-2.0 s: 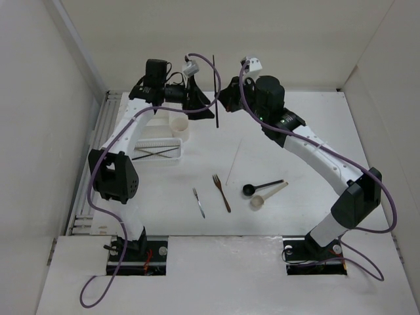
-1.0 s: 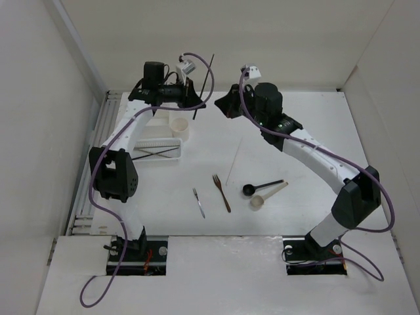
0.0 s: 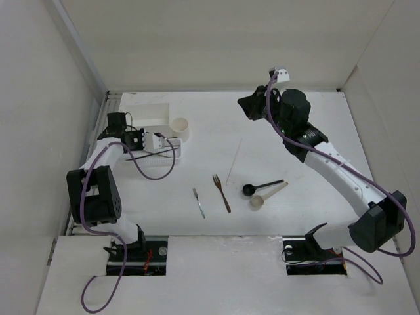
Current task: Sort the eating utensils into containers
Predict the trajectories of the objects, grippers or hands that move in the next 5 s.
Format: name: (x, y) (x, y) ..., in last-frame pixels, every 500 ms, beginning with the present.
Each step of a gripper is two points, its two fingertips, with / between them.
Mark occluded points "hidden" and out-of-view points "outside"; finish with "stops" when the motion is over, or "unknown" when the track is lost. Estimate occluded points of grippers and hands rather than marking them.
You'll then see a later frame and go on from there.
black chopstick: (151, 140) (153, 147) stops
white chopstick: (234, 161) (234, 161) (234, 161) (234, 161) (234, 161) (234, 161) (233, 162) (234, 151) (236, 124) (230, 118) (225, 116)
robot's left gripper: (137, 140)/(137, 142) (138, 143)/(138, 147) (134, 130)/(139, 142) (109, 97)/(134, 104) (101, 120)/(129, 118) (110, 120)/(139, 120) (108, 120)/(136, 120) (136, 123)/(161, 130) (192, 121)/(205, 140) (219, 120)/(226, 137) (225, 123)/(230, 131)
robot's right gripper: (238, 99)/(239, 99) (239, 100)/(239, 100) (235, 108)/(248, 105) (245, 160)/(262, 148) (231, 154)/(244, 154) (232, 159)/(243, 160) (233, 159)/(233, 159) (236, 150)/(236, 150) (238, 115)/(238, 115) (229, 112)/(229, 112) (226, 116)/(226, 116)

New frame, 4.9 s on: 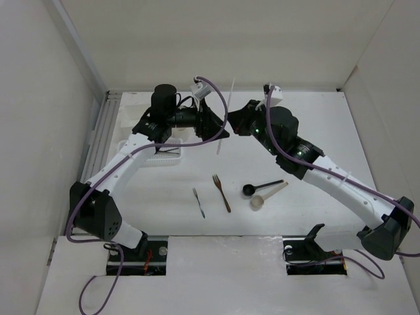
white chopstick: (226, 116) (221, 117) (184, 131) (155, 146) (152, 151) stops
brown wooden fork: (222, 193) (222, 193) (222, 193) (222, 193) (222, 193) (222, 193) (222, 193) (222, 193) (222, 193) (218, 183) (201, 125)
robot's left gripper: (224, 123)/(230, 133) (226, 123)/(226, 124) (159, 133)/(160, 135) (142, 142)/(142, 144) (145, 146)/(145, 148) (144, 138)/(144, 150) (137, 115)/(145, 131) (126, 121)/(148, 123) (117, 130)/(140, 128) (124, 132)/(145, 131) (174, 127)/(189, 144)
robot's right gripper: (226, 113)/(226, 113) (225, 119)/(225, 119) (228, 117)/(231, 117) (230, 114)/(231, 114) (230, 111)/(231, 111) (228, 110)/(231, 110) (221, 120)/(234, 118) (220, 179)/(229, 176) (218, 197)/(225, 194) (221, 191)/(221, 191) (198, 117)/(198, 117)

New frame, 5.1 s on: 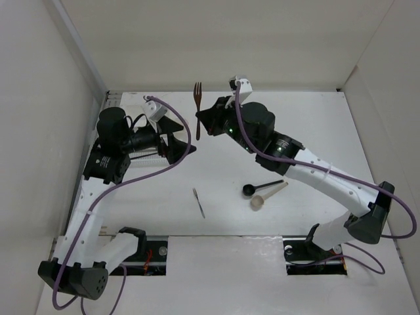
brown wooden fork: (198, 111) (195, 117) (188, 112) (178, 111) (174, 102) (179, 103) (182, 110) (182, 116) stops
robot's left gripper: (183, 127)/(196, 147) (186, 121)/(201, 136) (182, 119)/(198, 134) (131, 123)/(158, 126) (126, 128)/(153, 129) (123, 126)/(150, 127) (121, 125)/(149, 126) (121, 126)/(149, 127) (120, 128)/(148, 128) (116, 133)/(145, 131) (114, 133)/(143, 130)
robot's right gripper: (197, 112)/(197, 112) (195, 120)/(195, 120) (190, 116)/(190, 116) (181, 111)/(181, 111) (172, 102)/(172, 102) (181, 107)/(181, 107) (181, 110)/(181, 110) (179, 111)/(184, 110) (175, 132)/(193, 120) (194, 190)/(202, 184) (197, 205)/(206, 199)

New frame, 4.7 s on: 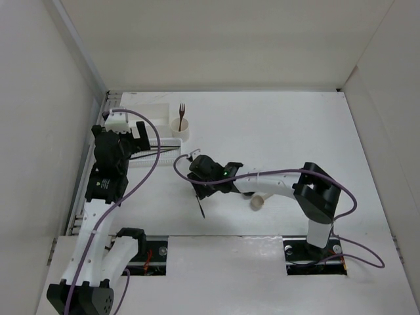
small silver fork: (199, 203) (200, 202) (195, 177) (185, 134) (180, 107) (182, 107) (180, 113) (177, 126) stops
robot's left gripper: (115, 133)/(144, 131) (114, 133)/(142, 130) (111, 133)/(140, 131) (102, 133)/(131, 129) (92, 138)/(120, 132) (90, 138)/(118, 131) (90, 136)/(118, 130) (88, 135)/(116, 129) (101, 126)/(130, 126) (117, 118)/(144, 122) (118, 117)/(146, 123)
robot's right gripper: (198, 194)/(206, 188) (196, 202)/(202, 197) (199, 196)/(199, 196) (185, 97)/(185, 97) (177, 107)/(177, 107) (182, 106)/(182, 106) (180, 106)/(180, 106) (178, 107)/(182, 105) (185, 107)/(204, 97) (249, 152)/(256, 135) (269, 182)/(269, 167)

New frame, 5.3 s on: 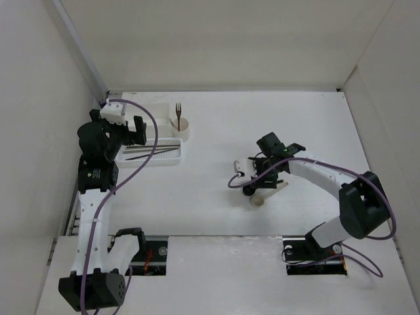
black spoon: (262, 187) (261, 184) (239, 159) (191, 124) (173, 120) (166, 114) (146, 98) (144, 107) (144, 110) (148, 117) (150, 121)
robot's left gripper: (117, 118)/(145, 123) (115, 120)/(143, 124) (120, 119)/(148, 126) (168, 124)/(181, 146) (171, 126)/(175, 132) (172, 127)/(173, 128) (141, 103)/(143, 104) (136, 104)/(137, 106) (138, 107)/(139, 108) (139, 100)/(142, 107) (131, 91)/(142, 107)
robot's right gripper: (263, 187)/(261, 172) (256, 187)/(255, 181) (247, 144)/(247, 144) (191, 102)/(191, 102) (168, 119)/(168, 119) (168, 120)/(168, 115) (193, 112)/(201, 97) (214, 106)/(226, 90) (214, 111)/(225, 95) (223, 110)/(236, 93) (241, 115)/(258, 95)

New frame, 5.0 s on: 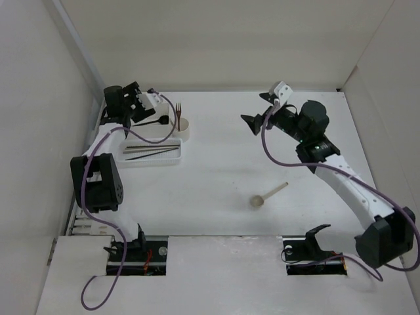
cream spoon: (268, 195) (268, 195) hidden (266, 190) (254, 153) (213, 113) (199, 103) (193, 98) (162, 103) (147, 110) (150, 118)
robot's left gripper: (131, 91)/(142, 107) (109, 84)/(132, 98) (121, 104)/(143, 117) (119, 103)/(142, 116) (128, 107)/(149, 122) (175, 112)/(187, 138) (188, 107)/(196, 122) (193, 113)/(194, 115) (139, 103)/(140, 105) (137, 110)/(138, 112) (132, 102)/(139, 115)
robot's right gripper: (241, 115)/(258, 95) (268, 190)/(267, 167) (273, 208)/(267, 187) (264, 192)/(262, 185) (251, 160)/(251, 160) (215, 99)/(215, 99) (192, 108)/(192, 108) (191, 105)/(191, 103) (209, 117)/(214, 100) (222, 106)/(232, 87) (221, 104)/(231, 86)

